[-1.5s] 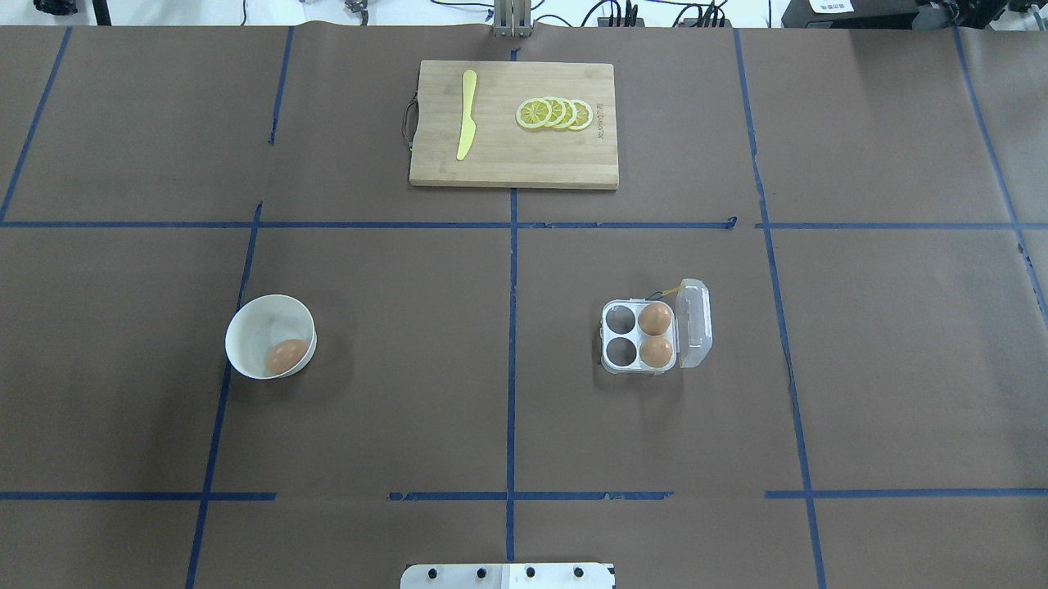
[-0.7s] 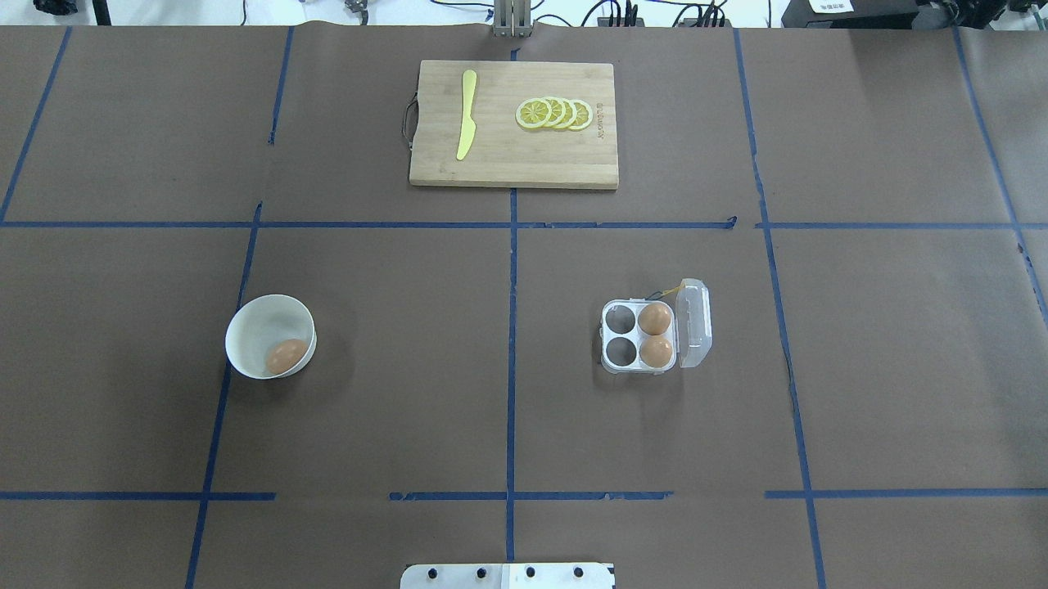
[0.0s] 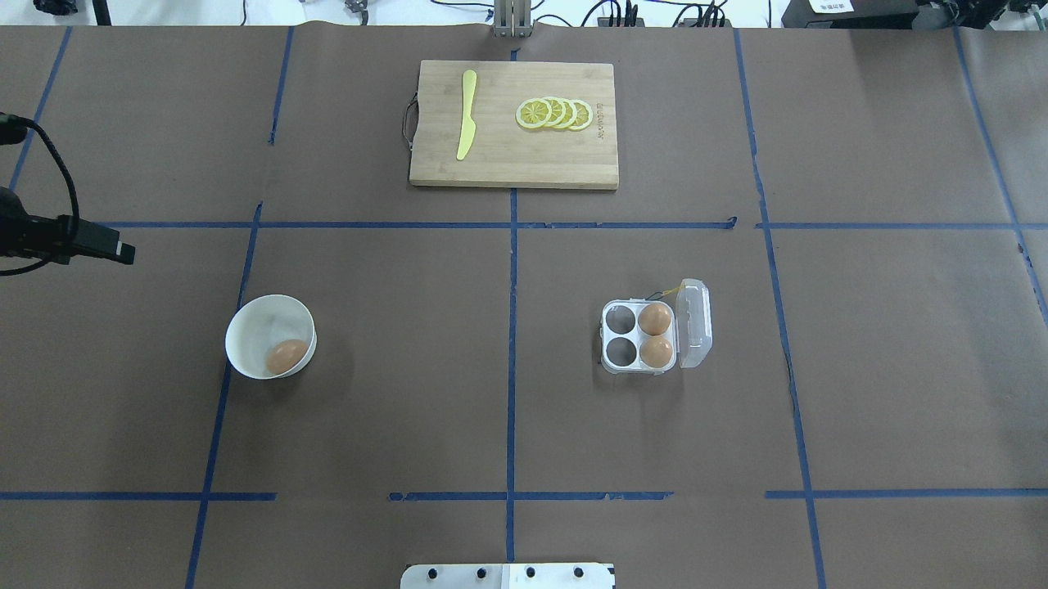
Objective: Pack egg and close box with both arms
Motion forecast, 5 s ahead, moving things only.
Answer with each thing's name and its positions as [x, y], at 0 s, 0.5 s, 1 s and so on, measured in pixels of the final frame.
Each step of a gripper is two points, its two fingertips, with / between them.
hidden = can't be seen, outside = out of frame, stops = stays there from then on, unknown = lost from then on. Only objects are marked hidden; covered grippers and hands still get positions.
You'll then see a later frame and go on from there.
brown egg: [287, 355] [287, 355] [287, 355] [287, 355] [287, 355] [285, 361] [284, 368] [277, 366] [277, 361] [293, 329] [413, 309]
robot's left gripper: [71, 256]/[131, 257] [171, 307]/[228, 307] [219, 324]/[273, 328] [241, 338]/[292, 342] [249, 346]/[299, 351] [252, 351]/[300, 356] [260, 354]/[307, 360] [264, 355]/[305, 360] [264, 352]/[303, 356] [268, 323]/[309, 326] [395, 285]/[436, 276]

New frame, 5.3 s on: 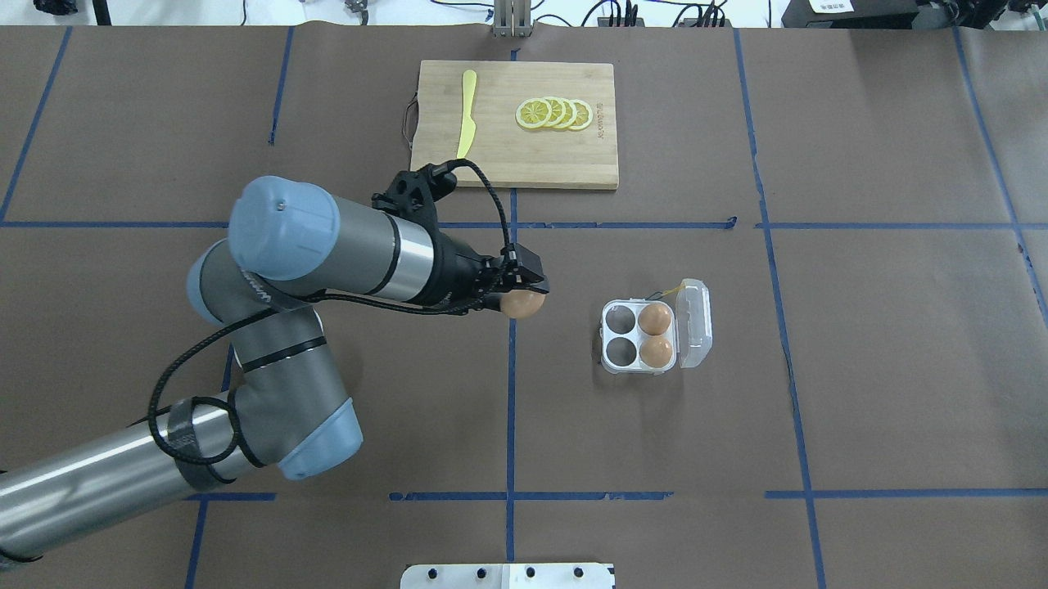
brown egg: [521, 301] [573, 315] [626, 329] [624, 322] stops
robot's left gripper: [510, 301]/[548, 286] [600, 327]/[636, 314] [617, 334]/[653, 321] [596, 317]/[644, 296] [561, 290]/[615, 266] [442, 268]/[500, 242] [311, 179]/[376, 144] [168, 130]/[239, 113] [93, 117]/[165, 112] [68, 131]/[139, 130] outside/[42, 138]
robot's right gripper: outside outside outside outside outside [991, 231]/[1046, 245] [836, 296]/[856, 302] [758, 342]/[758, 342] [634, 336]/[634, 336] [547, 310]/[564, 312] [575, 252]/[639, 265]

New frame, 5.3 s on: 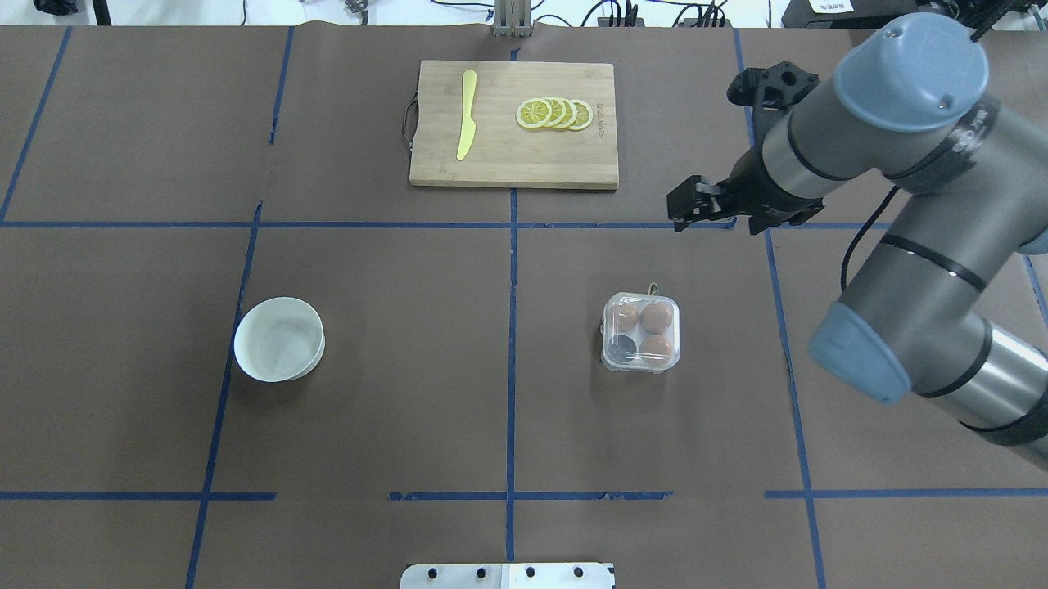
robot's right gripper: [673, 224]/[740, 227] [938, 207]/[1004, 192] outside outside outside outside outside outside outside outside outside

